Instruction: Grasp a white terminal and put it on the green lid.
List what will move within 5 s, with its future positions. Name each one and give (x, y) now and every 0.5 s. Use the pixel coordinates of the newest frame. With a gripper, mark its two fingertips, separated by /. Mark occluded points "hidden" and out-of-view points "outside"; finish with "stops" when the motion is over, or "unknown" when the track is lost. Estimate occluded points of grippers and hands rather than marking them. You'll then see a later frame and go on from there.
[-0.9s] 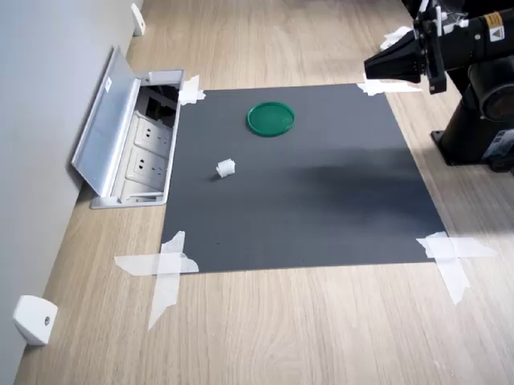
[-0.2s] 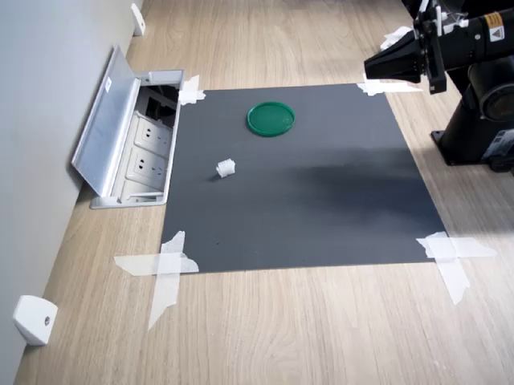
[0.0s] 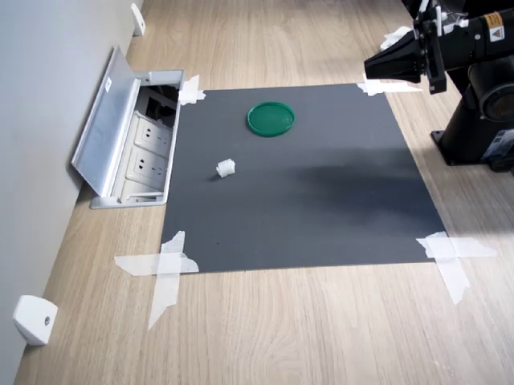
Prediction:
black robot gripper: (366, 74)/(365, 66) (366, 74)/(365, 66) (366, 75)/(365, 67) (364, 77)/(363, 69) (356, 72)/(352, 65) (308, 75)/(301, 66) (262, 111)/(247, 90) (243, 153)/(223, 126) (245, 178)/(224, 152) (246, 187)/(224, 161) (246, 181)/(224, 155)

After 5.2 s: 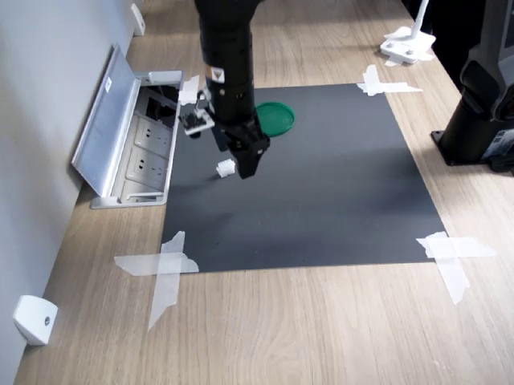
white terminal block: (226, 168) (226, 168) (226, 168) (226, 168) (226, 166) (257, 115) (276, 93) (274, 105) (272, 113) stops
black robot gripper: (247, 176)/(225, 150) (246, 170)/(224, 143) (243, 172)/(222, 147) (237, 186)/(220, 162) (231, 174)/(224, 164) (261, 122)/(256, 113) (279, 100)/(275, 91) (278, 114)/(274, 104) (277, 106)/(271, 92) (286, 61)/(276, 41) (330, 15)/(324, 5)

